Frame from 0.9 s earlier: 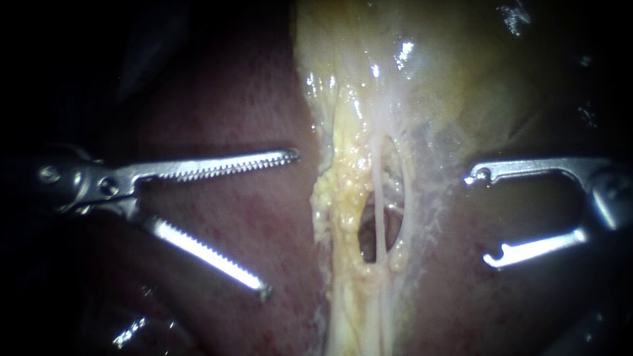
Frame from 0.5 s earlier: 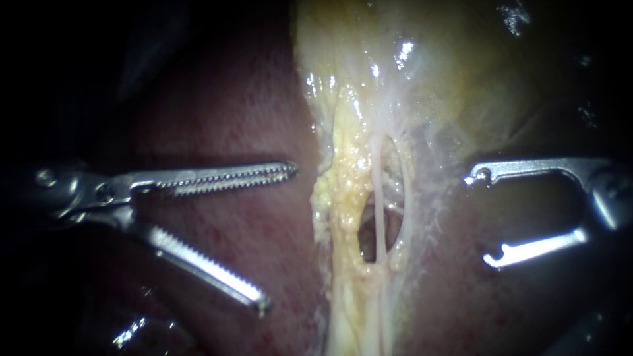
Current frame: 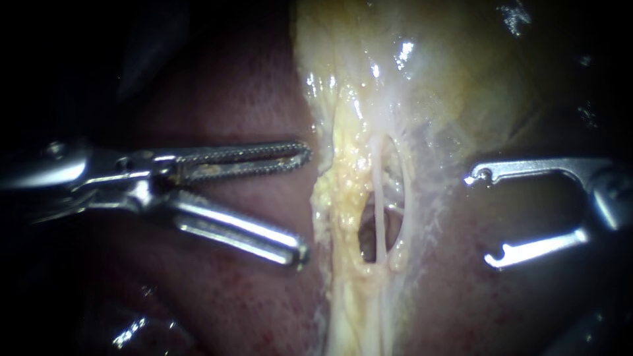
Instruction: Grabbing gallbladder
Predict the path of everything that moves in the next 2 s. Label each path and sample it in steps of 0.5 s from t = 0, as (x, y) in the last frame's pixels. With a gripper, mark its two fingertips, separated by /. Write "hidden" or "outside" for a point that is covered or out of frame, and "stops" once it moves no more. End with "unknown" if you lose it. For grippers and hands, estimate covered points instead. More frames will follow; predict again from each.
left gripper: (310, 152)/(306, 256) (327, 150)/(332, 224) (344, 149)/(353, 188) (348, 154)/(352, 173) (345, 160)/(344, 173)

